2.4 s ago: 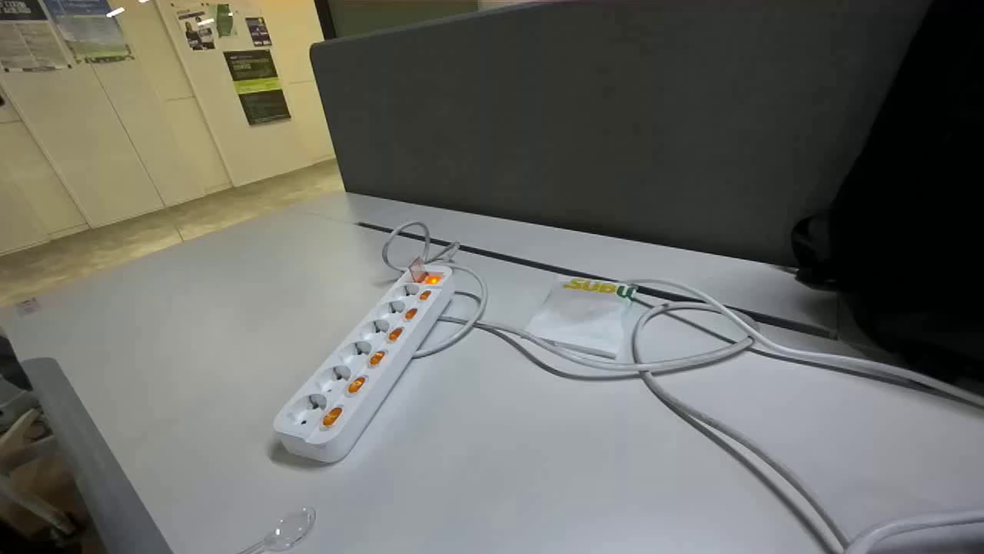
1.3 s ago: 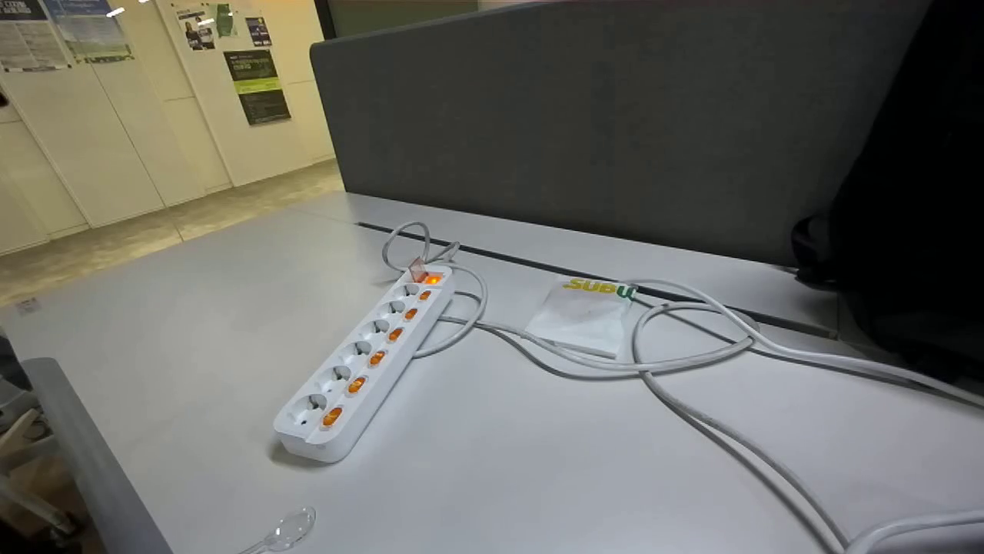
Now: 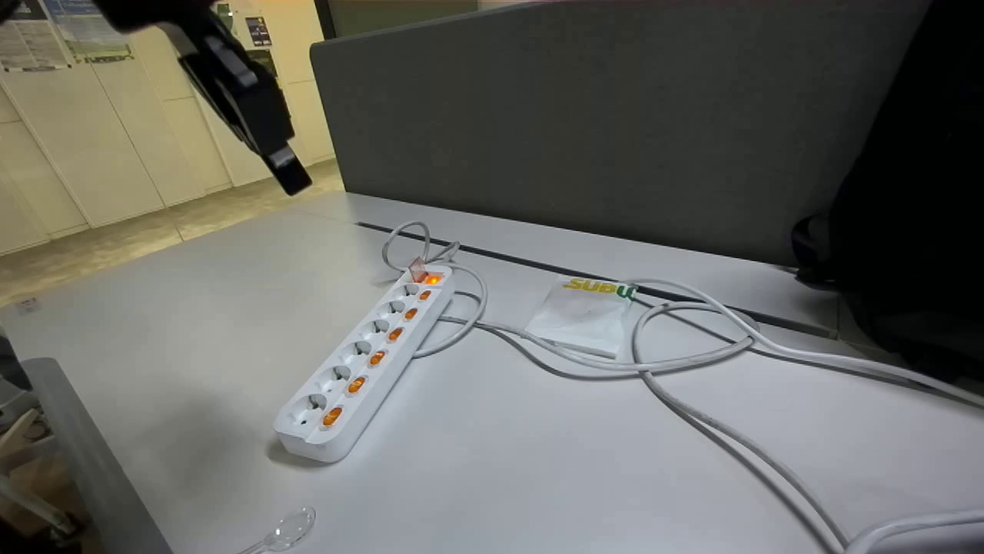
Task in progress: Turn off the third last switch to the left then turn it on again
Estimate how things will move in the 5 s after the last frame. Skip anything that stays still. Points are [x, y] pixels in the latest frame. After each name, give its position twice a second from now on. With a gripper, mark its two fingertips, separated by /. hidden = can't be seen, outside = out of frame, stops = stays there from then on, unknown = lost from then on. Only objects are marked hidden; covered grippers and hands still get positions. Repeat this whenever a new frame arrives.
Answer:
gripper: [300, 185]/[299, 184] [317, 209]/[317, 209] [314, 229]/[314, 229] [330, 279]/[330, 279] [336, 315]/[335, 315] [345, 326]/[344, 326] [358, 323]/[357, 323] [371, 344]/[371, 344] [374, 353]/[374, 353] stops

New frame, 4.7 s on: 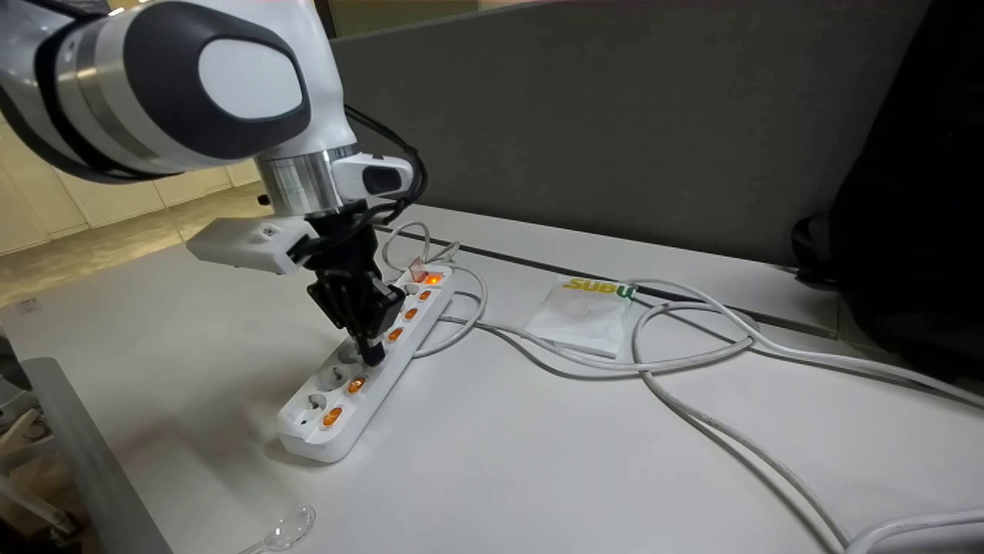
gripper: [376, 359]/[375, 359] [376, 359]/[376, 359] [387, 346]/[387, 346] [387, 344]/[387, 344] [386, 344]/[386, 343] [381, 342]/[380, 342] [350, 346]/[350, 346] [324, 319]/[323, 319] [338, 323]/[338, 323] [359, 344]/[359, 344] [362, 351]/[362, 351]

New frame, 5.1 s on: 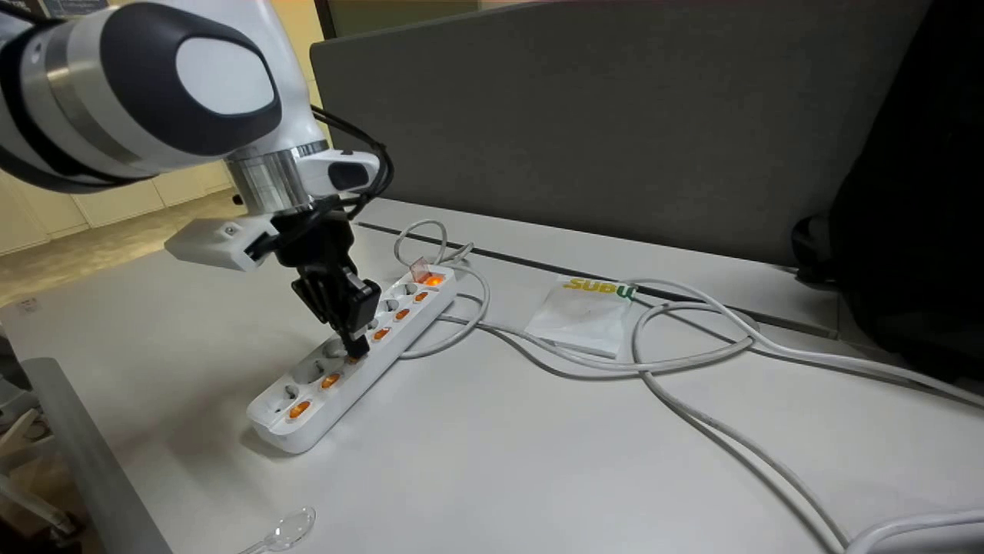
gripper: [361, 351]/[360, 351] [353, 350]/[353, 350] [353, 351]/[353, 350] [352, 350]/[351, 350] [352, 351]/[351, 351] [351, 352]/[350, 352] [348, 357]/[348, 357] [350, 359]/[350, 359] [350, 361]/[350, 361] [351, 363]/[351, 363] [342, 367]/[342, 367]

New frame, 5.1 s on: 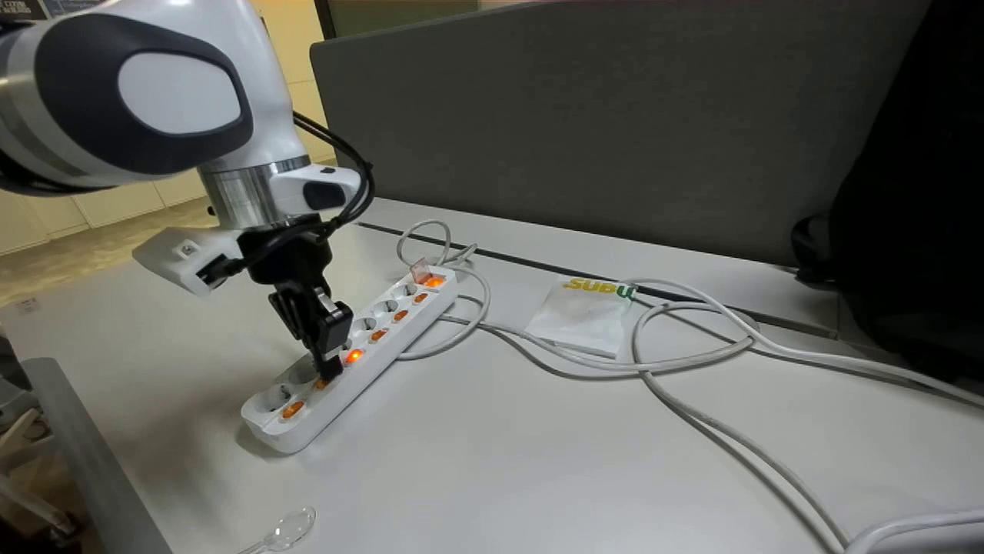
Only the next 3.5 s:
gripper: [333, 371]/[333, 371] [303, 390]/[303, 390] [321, 378]/[321, 378] [325, 372]/[324, 372] [318, 379]/[317, 378] stops

